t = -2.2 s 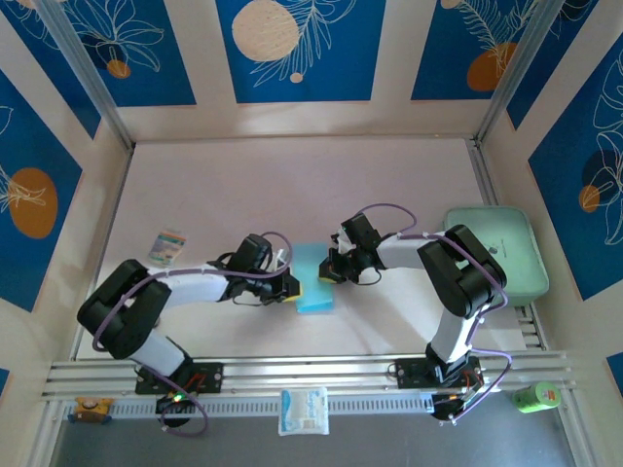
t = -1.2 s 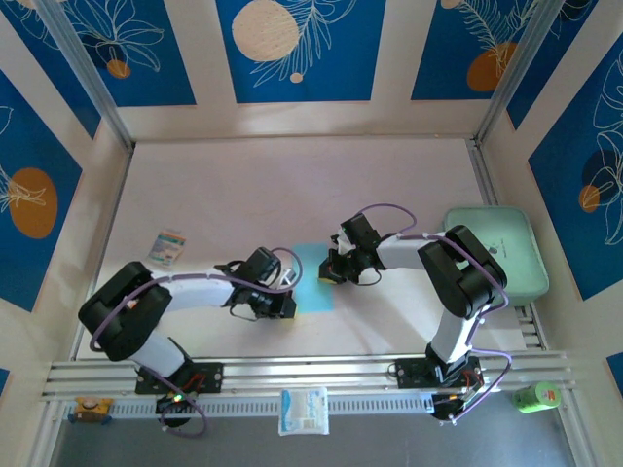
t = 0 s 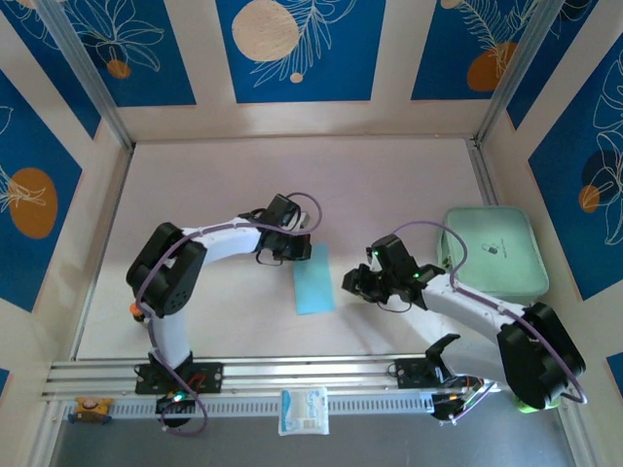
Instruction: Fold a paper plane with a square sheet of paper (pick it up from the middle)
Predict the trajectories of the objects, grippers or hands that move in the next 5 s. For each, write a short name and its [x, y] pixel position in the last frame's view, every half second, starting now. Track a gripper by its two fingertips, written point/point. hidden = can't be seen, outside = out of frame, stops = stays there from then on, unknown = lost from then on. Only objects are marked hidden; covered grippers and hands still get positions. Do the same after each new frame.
robot's right gripper: [345, 286]/[351, 289] [337, 293]/[344, 297] [333, 300]/[341, 304] [329, 303]/[338, 307] [326, 301]/[334, 306] [323, 297]/[331, 302] [321, 288]/[332, 294] [326, 302]/[337, 309] [322, 298]/[332, 304] [322, 296]/[333, 302] [325, 302]/[337, 308]

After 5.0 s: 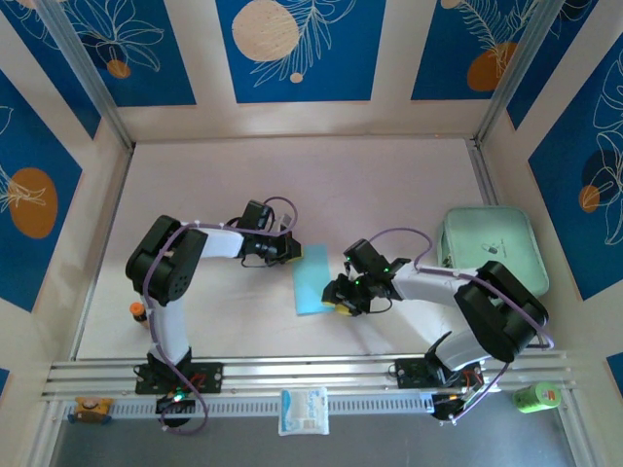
robot's left gripper: [302, 257]/[303, 256] [302, 257]/[303, 256] [302, 257]/[303, 256] [302, 257]/[303, 256] [302, 257]/[303, 256] [302, 257]/[303, 256] [303, 257]/[303, 257] [303, 257]/[303, 257] [303, 257]/[304, 257] [302, 249]/[307, 248] [297, 271]/[304, 273]
robot's right gripper: [325, 302]/[337, 308] [323, 300]/[334, 306] [322, 294]/[332, 300] [323, 293]/[334, 299] [324, 292]/[334, 298] [324, 293]/[334, 299] [316, 278]/[328, 285] [317, 273]/[327, 280] [319, 276]/[325, 281] [325, 281]/[326, 281] [324, 274]/[327, 277]

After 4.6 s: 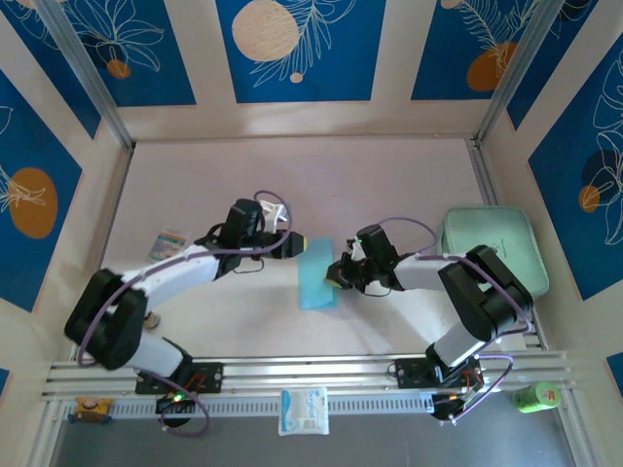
robot's left gripper: [300, 244]/[306, 244] [302, 275]/[305, 277] [313, 290]/[326, 303] [315, 287]/[331, 308] [323, 290]/[328, 296] [325, 293]/[326, 294] [331, 291]/[331, 291] [332, 284]/[333, 284] [333, 285]/[334, 286] [330, 285]/[330, 285] [321, 284]/[322, 284]
robot's right gripper: [326, 278]/[326, 278] [322, 270]/[326, 274] [324, 271]/[325, 272] [324, 272]/[325, 272] [324, 272]/[325, 273] [325, 273]/[326, 275] [342, 257]/[351, 264] [354, 287]/[355, 288] [340, 291]/[341, 291] stops

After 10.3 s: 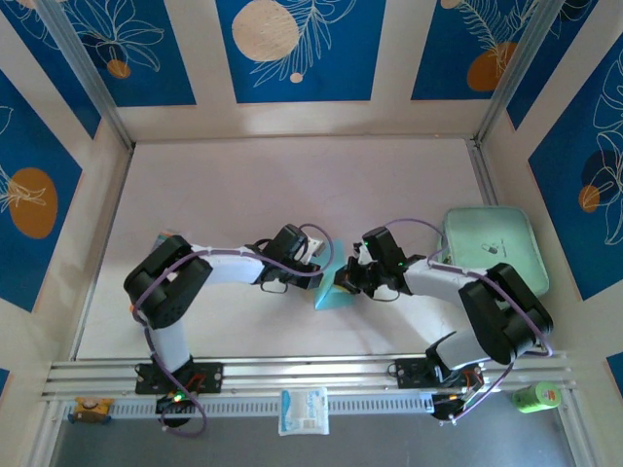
robot's left gripper: [319, 280]/[320, 280] [320, 280]/[320, 280] [321, 280]/[321, 280] [321, 280]/[322, 280] [321, 280]/[322, 280] [321, 280]/[322, 280] [321, 280]/[322, 280] [319, 280]/[322, 281] [323, 275]/[324, 275] [334, 291]/[334, 291] [335, 298]/[336, 298]
robot's right gripper: [335, 283]/[335, 283] [328, 279]/[328, 280] [332, 284]/[332, 285] [336, 271]/[336, 271] [341, 273]/[341, 273] [346, 271]/[346, 271] [336, 272]/[336, 272] [335, 279]/[335, 280] stops

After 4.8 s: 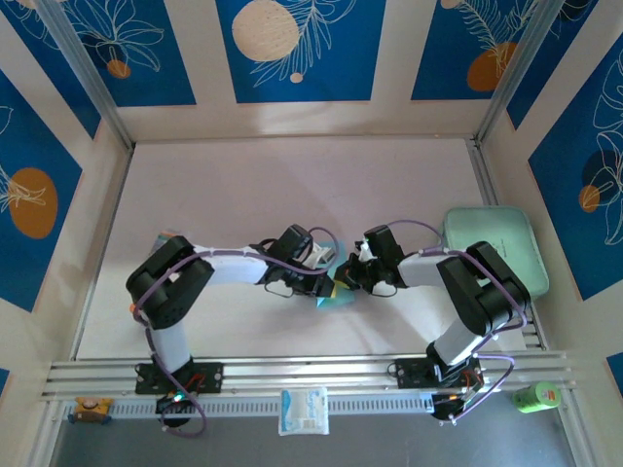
robot's left gripper: [334, 296]/[335, 296] [332, 300]/[332, 300] [330, 302]/[330, 302] [327, 305]/[328, 305] [320, 310]/[321, 310] [327, 294]/[327, 294] [323, 298]/[323, 298] stops

